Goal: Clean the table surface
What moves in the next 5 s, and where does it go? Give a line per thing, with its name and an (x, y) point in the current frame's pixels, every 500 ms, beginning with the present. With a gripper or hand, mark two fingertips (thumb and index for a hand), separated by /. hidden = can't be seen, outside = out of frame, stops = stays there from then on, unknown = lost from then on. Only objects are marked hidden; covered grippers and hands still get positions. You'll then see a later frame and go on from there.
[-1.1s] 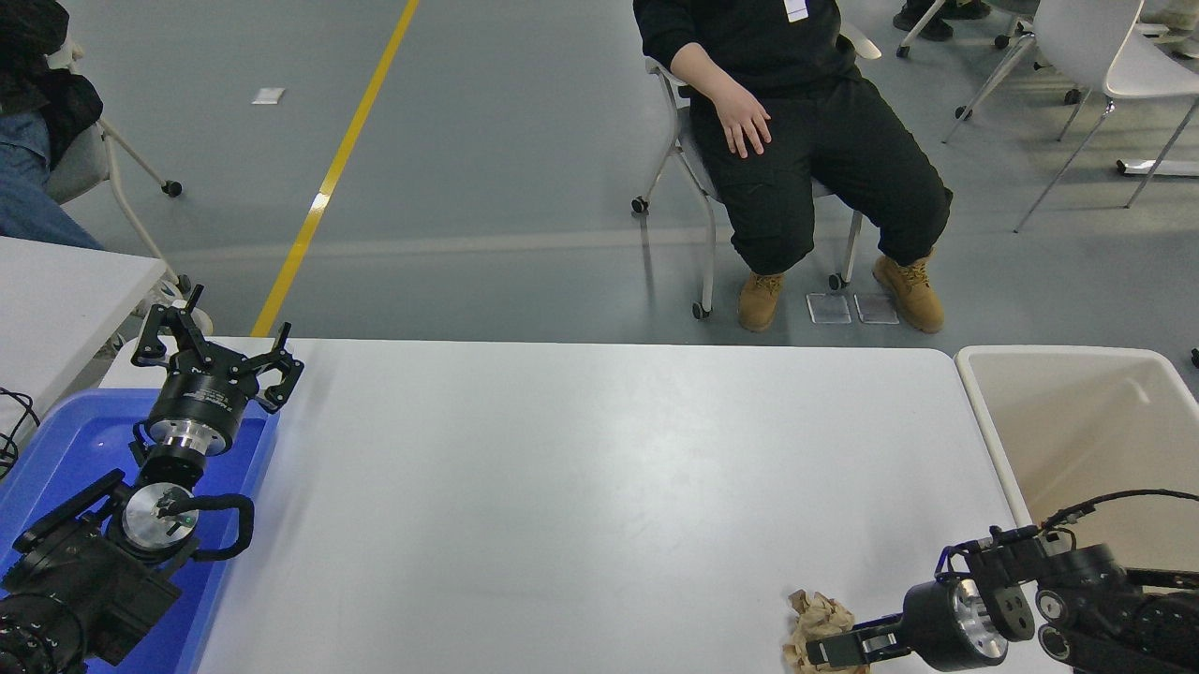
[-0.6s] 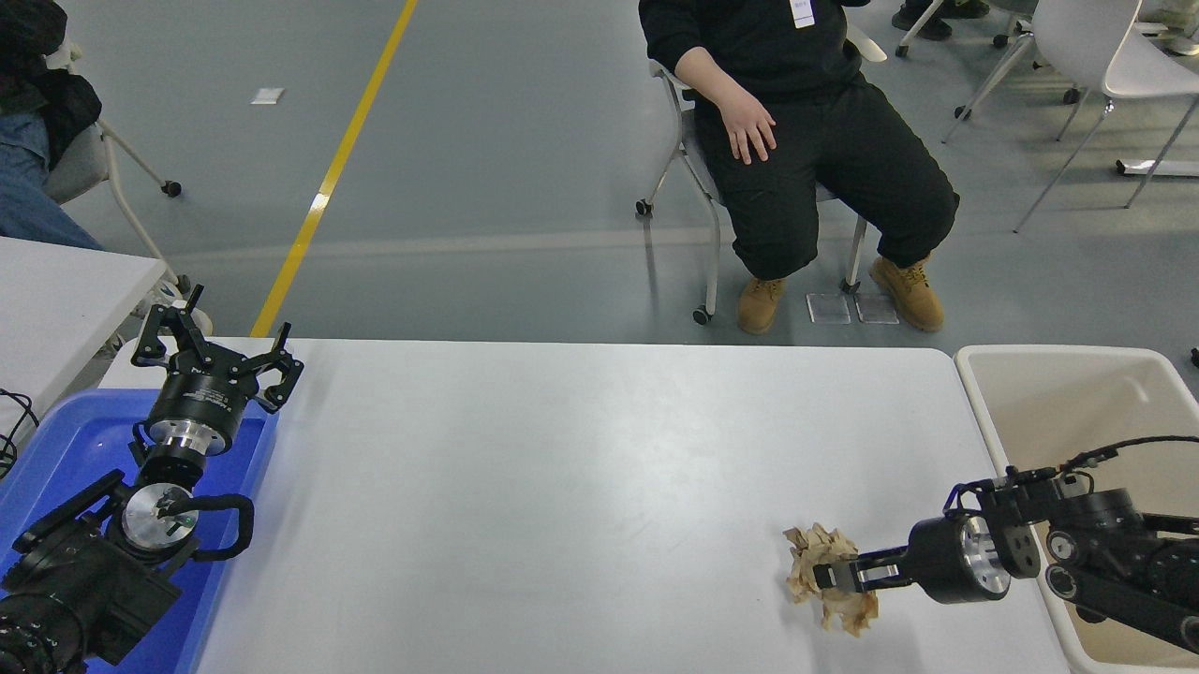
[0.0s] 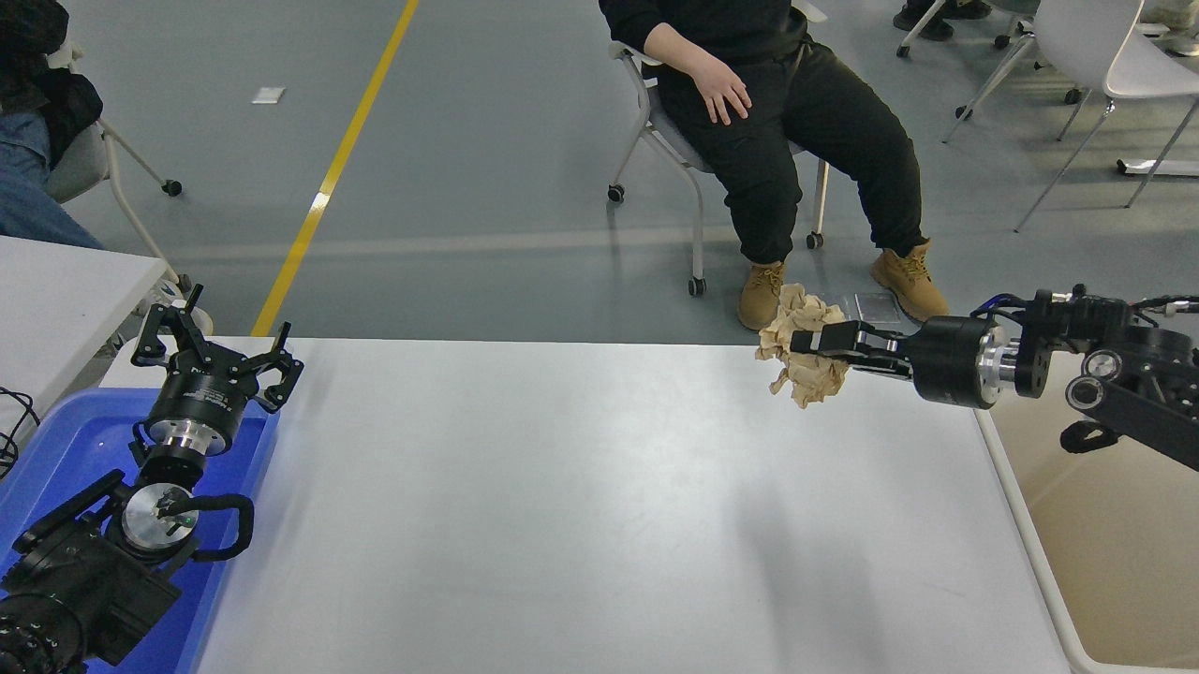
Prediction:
crumpled brown paper: (804, 344) (946, 226) hidden hidden hidden hidden (1145, 472) (1130, 475) (1131, 474) hidden hidden
grey wheeled chair: (721, 135) (667, 109) (620, 89) (583, 76) (549, 65) (526, 59) (508, 55) (502, 54) (502, 54) (515, 56) (537, 65)
seated person's hand: (744, 84)/(749, 107) (709, 57)/(718, 76) (667, 37)/(678, 56) (627, 23)/(637, 43) (593, 14)/(602, 31) (565, 7)/(575, 24) (545, 5)/(555, 21) (540, 3)/(550, 19) (541, 2)/(552, 16) (553, 0)/(563, 14) (574, 11)/(585, 26)
robot's right gripper: (786, 358)/(786, 358) (918, 200)/(918, 200) (1149, 177)/(1149, 177) outside outside outside (1130, 466)/(1130, 466) (1116, 470)/(1116, 470) (1109, 441)/(1166, 492) (1188, 404)/outside outside

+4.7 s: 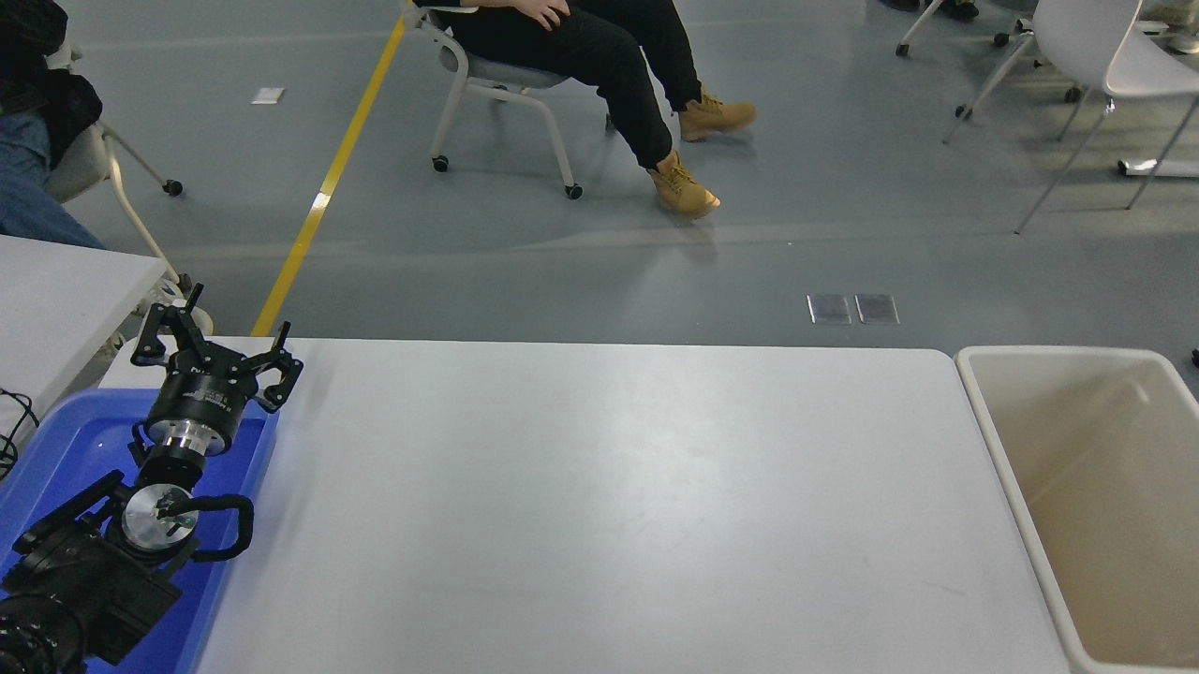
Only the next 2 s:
grey wheeled chair: (523, 58) (547, 69) (587, 98) (618, 126) (639, 157)
seated person's hand: (560, 0)/(570, 13) (584, 19)/(595, 35) (604, 54)/(613, 74) (615, 88)/(617, 109) (611, 114)/(608, 135)
robot's right gripper: outside outside outside/(1178, 74) (1143, 107)/(1045, 167) (976, 222)/(908, 275)

